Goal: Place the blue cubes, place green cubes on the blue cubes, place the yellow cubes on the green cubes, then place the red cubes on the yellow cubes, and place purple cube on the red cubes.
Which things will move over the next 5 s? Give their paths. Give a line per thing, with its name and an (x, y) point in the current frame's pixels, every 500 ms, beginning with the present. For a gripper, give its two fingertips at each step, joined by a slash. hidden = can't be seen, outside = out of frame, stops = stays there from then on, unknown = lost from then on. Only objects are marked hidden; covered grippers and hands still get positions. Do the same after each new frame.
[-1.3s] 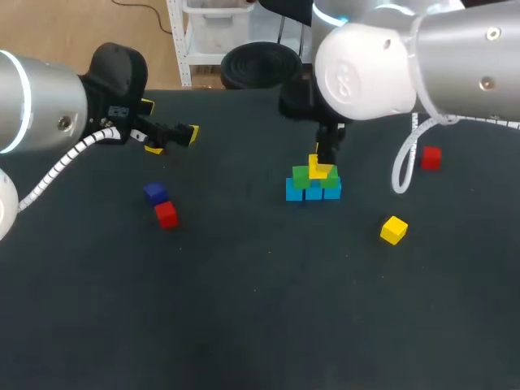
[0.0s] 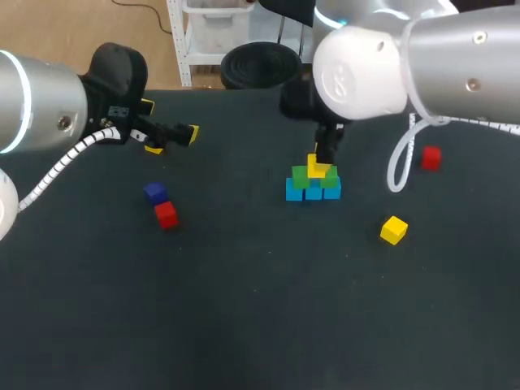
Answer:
yellow cube: (394, 230) (394, 230) (394, 230) (394, 230) (394, 230) (394, 230) (391, 230) (384, 222) (374, 187) (358, 168) (351, 163)
robot's right gripper: (322, 169)/(322, 158) (321, 173)/(321, 156) (322, 178)/(320, 146) (353, 184)/(356, 152) (380, 229)/(388, 197) (397, 244)/(407, 214) (395, 245)/(401, 229) (388, 236)/(391, 225) (382, 194)/(383, 181) (363, 174)/(362, 161) (346, 162)/(345, 150)

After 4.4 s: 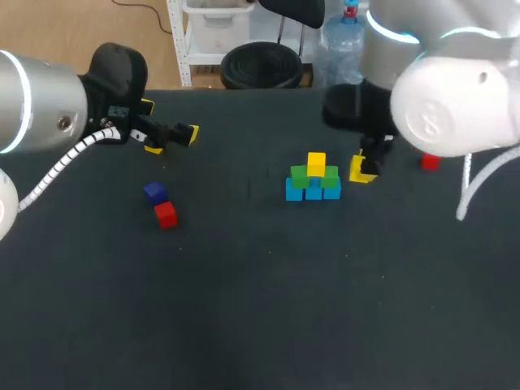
yellow cube: (360, 169) (352, 164) (344, 159) (341, 159) (338, 162) (336, 163) stops
robot's right gripper: (368, 179)/(367, 165) (347, 163)/(346, 151) (350, 164)/(349, 152) (346, 166)/(345, 155) (346, 170)/(344, 158) (342, 170)/(340, 158) (340, 171)/(339, 160) (339, 171)/(337, 160) (341, 182)/(336, 154) (357, 153)/(353, 120) (407, 151)/(405, 112)

